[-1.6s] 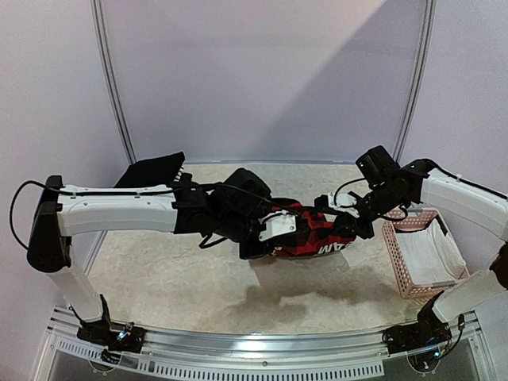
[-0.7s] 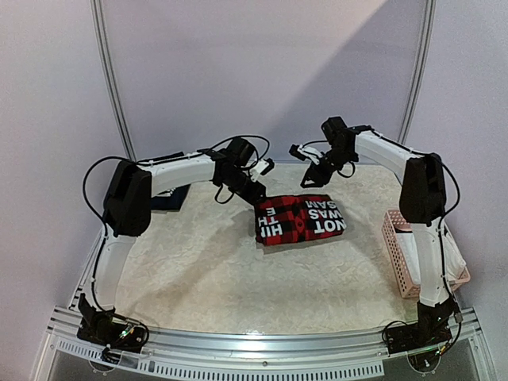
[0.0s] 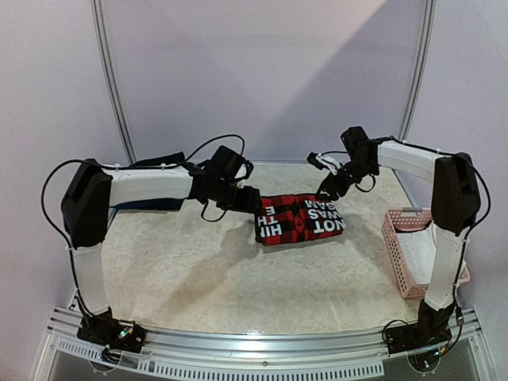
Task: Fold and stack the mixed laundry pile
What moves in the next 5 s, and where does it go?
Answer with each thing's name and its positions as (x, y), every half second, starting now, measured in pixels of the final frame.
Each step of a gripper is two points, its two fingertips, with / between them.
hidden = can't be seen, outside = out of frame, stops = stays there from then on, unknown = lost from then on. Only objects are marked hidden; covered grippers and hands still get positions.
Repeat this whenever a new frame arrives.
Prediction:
red and black plaid shirt: (298, 218) (298, 218) (298, 219) (297, 221) (297, 228) (295, 223) (285, 193) (272, 193) (266, 234) (264, 256) (263, 256)
robot's left gripper: (244, 205)/(263, 207) (283, 227)/(286, 251) (287, 221)/(286, 237) (286, 230)/(286, 234) (288, 233)/(288, 238) (282, 216)/(283, 219) (265, 194)/(267, 192) (249, 179)/(250, 176) (242, 239)/(248, 226) (165, 235)/(181, 225) (149, 241)/(172, 234)
robot's right gripper: (316, 198)/(323, 190) (313, 219)/(319, 211) (313, 219)/(318, 211) (329, 205)/(334, 193) (349, 239)/(346, 214) (344, 236)/(341, 208) (347, 216)/(349, 189) (346, 218)/(348, 192) (345, 226)/(346, 202) (308, 244)/(311, 221) (256, 271)/(269, 245)

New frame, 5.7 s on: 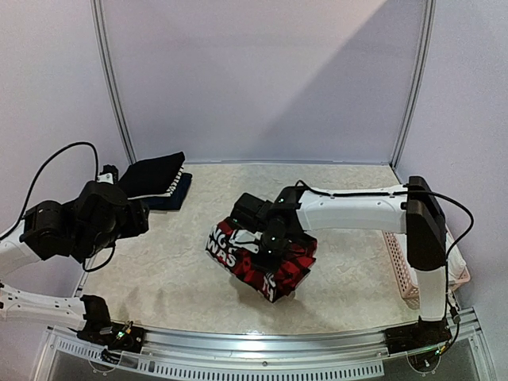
red and black plaid shirt: (263, 256) (274, 250) (281, 248) (281, 253) (280, 260) (280, 261) (280, 261) (280, 261) (267, 249) (232, 216) (197, 178)
robot's left gripper: (124, 213)/(149, 209) (129, 209)/(157, 210) (188, 218)/(215, 228) (249, 197)/(266, 199) (244, 271)/(256, 273) (235, 238)/(260, 243) (210, 252)/(237, 252) (246, 255)/(265, 251) (246, 243)/(253, 242) (208, 198)/(210, 198) (190, 157)/(192, 158)
robot's right gripper: (263, 268)/(266, 260) (289, 222)/(289, 220) (324, 296)/(310, 266) (332, 254)/(340, 220) (330, 242)/(342, 224) (321, 258)/(327, 249) (319, 259)/(326, 249) (308, 261)/(310, 257) (311, 252)/(315, 242) (333, 231)/(338, 219) (338, 236)/(344, 223)

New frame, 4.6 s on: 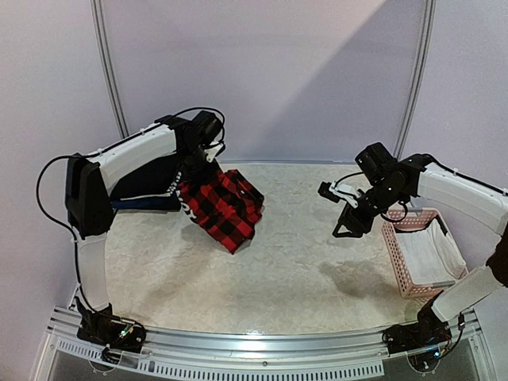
red and black plaid shirt: (221, 205) (192, 172) (175, 159) (154, 156) (147, 165) (145, 167) hidden hidden hidden (145, 167) hidden
white and dark green printed shirt: (429, 254) (429, 254) (429, 254) (429, 254) (429, 254) (429, 254) (429, 254) (429, 254) (429, 254) (433, 238) (425, 175)
robot's left gripper: (202, 181)/(205, 182) (181, 150)/(183, 151) (162, 135)/(164, 136) (130, 139)/(132, 139) (122, 161)/(129, 165) (131, 103)/(159, 114) (199, 190)/(224, 198) (211, 186)/(236, 199) (190, 188)/(219, 201) (188, 182)/(217, 196) (160, 163)/(194, 172)
robot's right gripper: (335, 235)/(340, 222) (339, 236)/(345, 224) (338, 236)/(345, 224) (336, 242)/(342, 230) (333, 246)/(340, 235) (350, 210)/(364, 197) (393, 203)/(416, 193) (440, 243)/(458, 232) (444, 245)/(453, 238) (445, 245)/(446, 245) (430, 133)/(431, 131)

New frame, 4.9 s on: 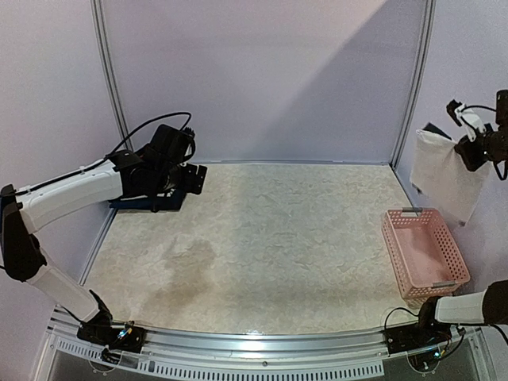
white and dark green printed shirt: (448, 172) (331, 186) (321, 294) (321, 303) (320, 303) (310, 297) (216, 187) (269, 209) (275, 237) stops
robot's left gripper: (169, 168)/(201, 177) (149, 168)/(182, 178) (145, 185)/(177, 195) (154, 191)/(181, 197) (135, 193)/(164, 196) (131, 194)/(160, 197) (119, 183)/(149, 187) (146, 186)/(169, 192) (194, 225)/(211, 235) (194, 229)/(212, 239) (192, 224)/(210, 232)
robot's right gripper: (455, 149)/(456, 149) (375, 138)/(377, 134) (348, 198)/(356, 187) (297, 277)/(296, 258) (269, 297)/(265, 280) (255, 273)/(254, 273) (264, 99)/(265, 98) (347, 260)/(350, 254) (333, 232)/(340, 218) (324, 215)/(334, 209) (313, 213)/(317, 211)

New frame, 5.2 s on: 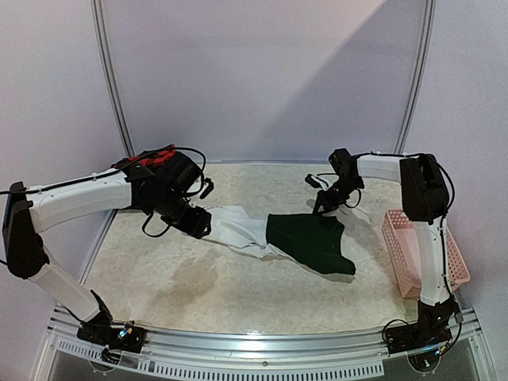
white and dark green printed shirt: (275, 237) (278, 249) (282, 262) (283, 264) (283, 263) (283, 262) (282, 253) (278, 253) (275, 257) (275, 257) (278, 253)
robot's left gripper: (192, 225)/(210, 233) (191, 224)/(209, 233) (193, 220)/(211, 229) (187, 225)/(204, 235) (171, 225)/(190, 232) (192, 227)/(200, 230) (198, 219)/(198, 219) (187, 196)/(194, 199) (184, 203)/(192, 206) (178, 209)/(187, 212) (177, 215)/(186, 219)
robot's right gripper: (314, 214)/(314, 214) (311, 209)/(311, 209) (337, 287)/(331, 276) (324, 249)/(327, 240) (324, 256)/(325, 255) (322, 229)/(322, 228) (325, 202)/(326, 201) (346, 232)/(349, 222) (336, 263)/(334, 254) (329, 254)/(328, 252) (337, 165)/(337, 165)

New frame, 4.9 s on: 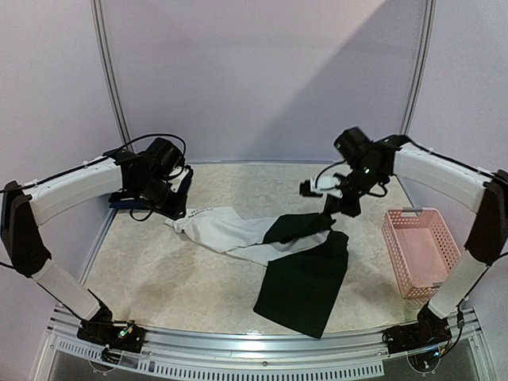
white and dark green printed shirt: (275, 256) (294, 240) (292, 241) (292, 239) (288, 236) (283, 242) (281, 253) (281, 254) (280, 253) (279, 250) (278, 248)
robot's left gripper: (176, 212)/(185, 216) (182, 232)/(191, 237) (196, 226)/(206, 232) (200, 232)/(200, 232) (171, 176)/(171, 176) (176, 198)/(183, 202) (175, 233)/(187, 236) (185, 243)/(196, 244) (189, 248)/(193, 248) (186, 225)/(186, 225) (175, 202)/(175, 202)
robot's right gripper: (326, 213)/(326, 213) (360, 132)/(360, 132) (354, 145)/(355, 145) (352, 158)/(352, 158) (391, 114)/(391, 114) (355, 148)/(355, 148) (346, 170)/(346, 170) (346, 176)/(346, 176) (346, 176)/(346, 176) (347, 174)/(347, 174) (350, 156)/(350, 156)

